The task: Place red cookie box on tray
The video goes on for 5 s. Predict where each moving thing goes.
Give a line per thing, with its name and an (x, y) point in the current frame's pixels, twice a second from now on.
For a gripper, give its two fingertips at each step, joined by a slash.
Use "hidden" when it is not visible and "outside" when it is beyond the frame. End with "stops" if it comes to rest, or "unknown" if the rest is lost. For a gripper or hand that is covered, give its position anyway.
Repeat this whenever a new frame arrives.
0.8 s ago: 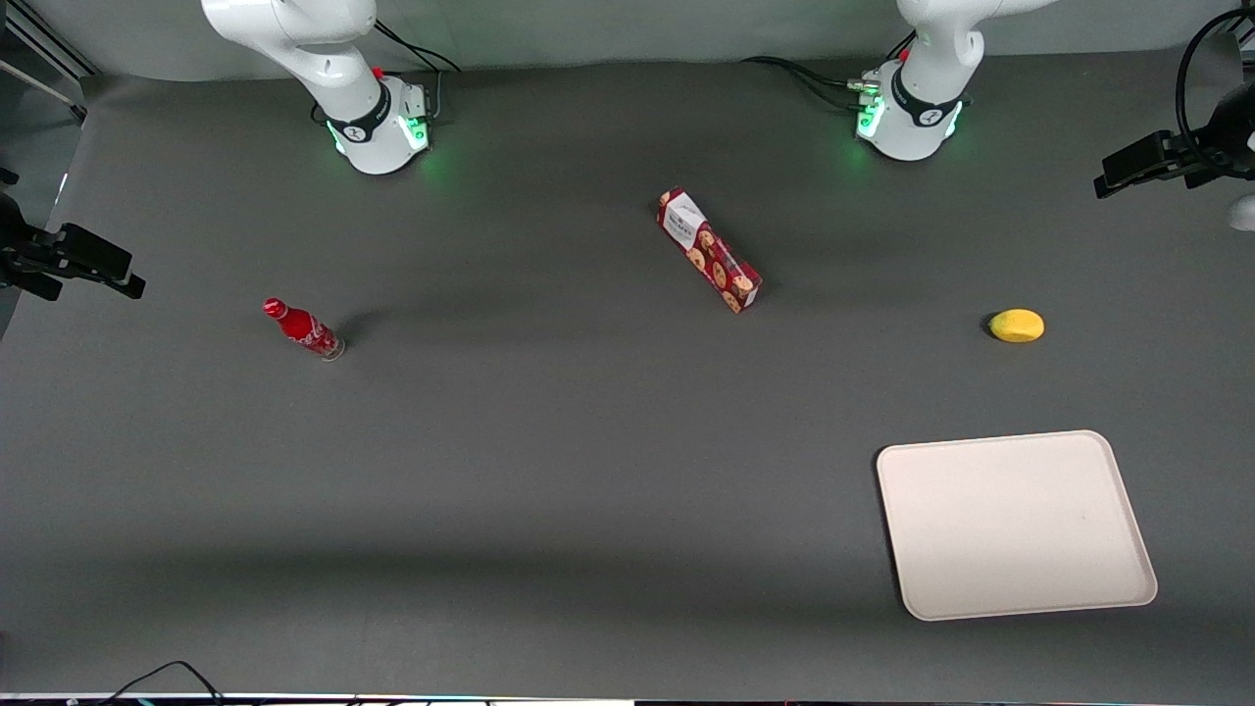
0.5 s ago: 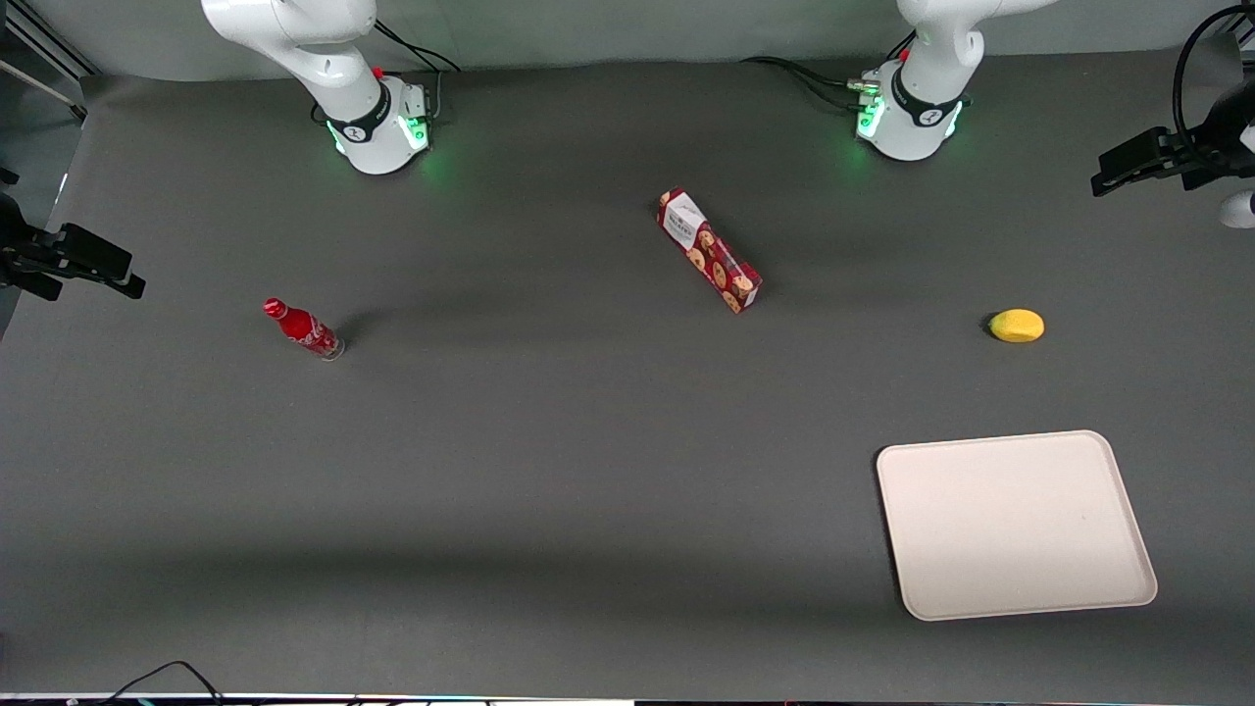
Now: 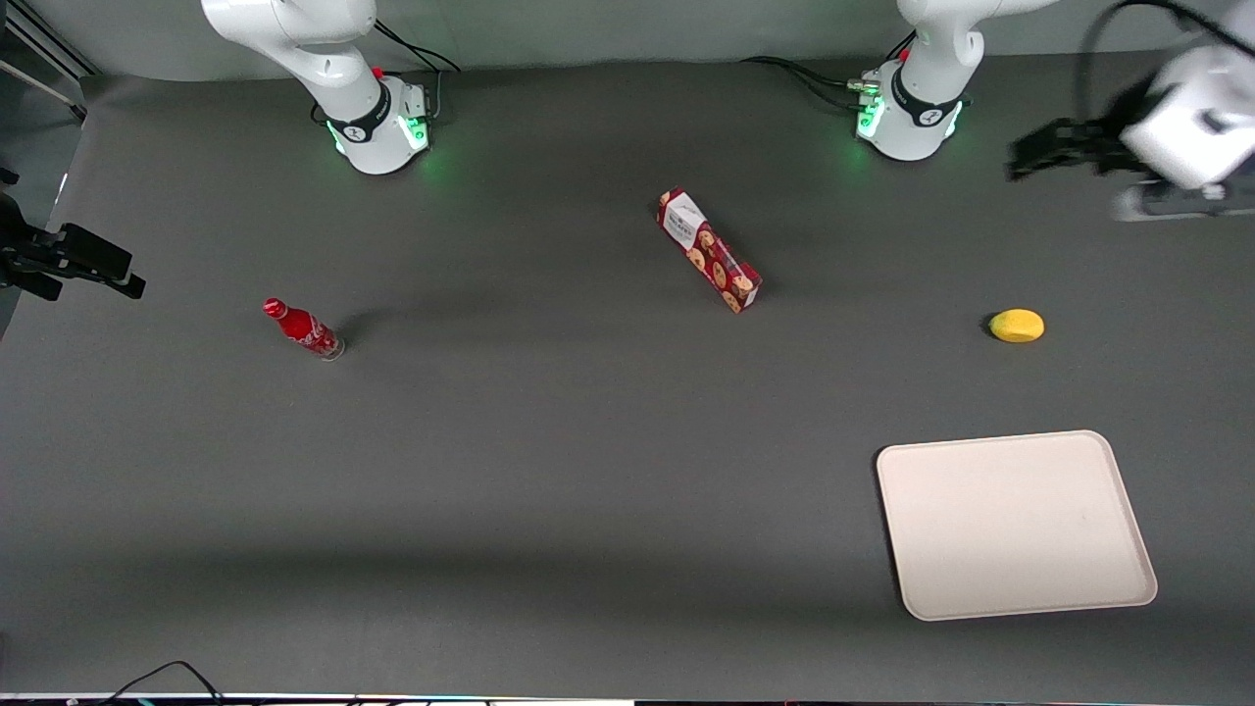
red cookie box: (708, 251) (708, 251) (708, 251) (708, 251) (708, 251) (708, 251) (710, 251) (708, 271) (741, 268) (816, 274) (1025, 311)
gripper: (1014, 174)/(1095, 168) (797, 201)/(861, 176) (731, 259)/(776, 229) (719, 279)/(758, 249) (708, 281)/(745, 251) (708, 276)/(747, 249) (719, 273)/(734, 262) (728, 290)/(735, 282) (727, 278)/(735, 268) (845, 300)/(856, 288) (1092, 316)/(1108, 305)

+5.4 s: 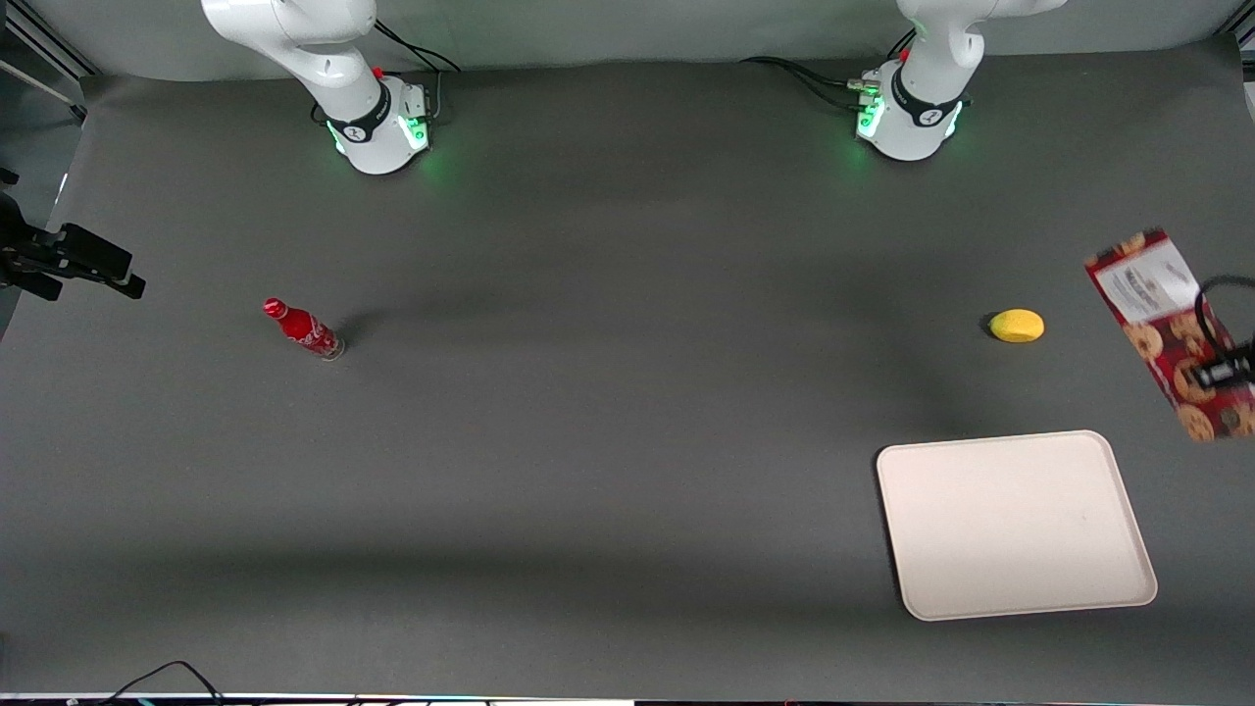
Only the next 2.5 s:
red cookie box: (1177, 337) (1132, 454) (1121, 500) (1127, 511) stops
gripper: (1188, 377)/(1206, 371) (1135, 500)/(1151, 499) (1128, 535)/(1144, 536) (1130, 527)/(1192, 528) (1215, 419)/outside (1162, 230)/(1253, 228)

